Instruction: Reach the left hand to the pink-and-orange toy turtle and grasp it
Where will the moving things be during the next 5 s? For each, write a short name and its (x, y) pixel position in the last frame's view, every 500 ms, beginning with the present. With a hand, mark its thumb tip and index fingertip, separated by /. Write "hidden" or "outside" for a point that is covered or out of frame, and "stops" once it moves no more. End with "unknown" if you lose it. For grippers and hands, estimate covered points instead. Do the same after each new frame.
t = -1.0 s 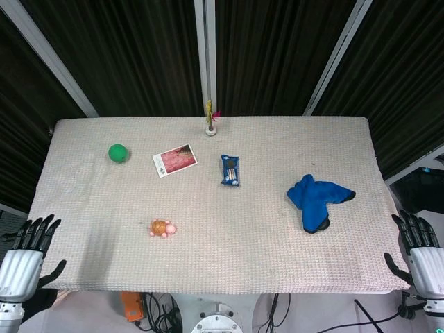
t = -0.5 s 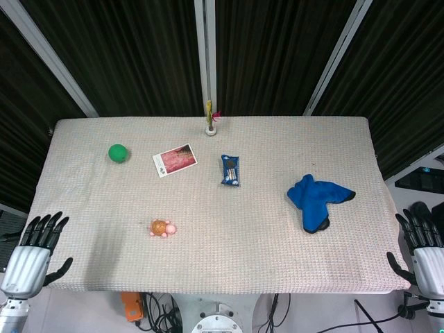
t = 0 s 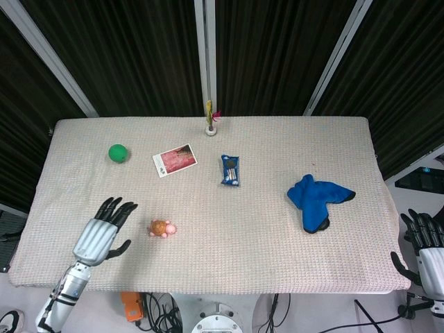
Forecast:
left robot hand: (130, 241)/(137, 205) (157, 239)/(166, 210) (162, 237)/(169, 218) (159, 232)/(160, 221) (160, 238)/(167, 213) (156, 237)/(163, 214) (156, 233)/(157, 223) (158, 232)/(158, 223) (157, 238)/(164, 203) (158, 231)/(162, 214) (157, 231)/(159, 215)

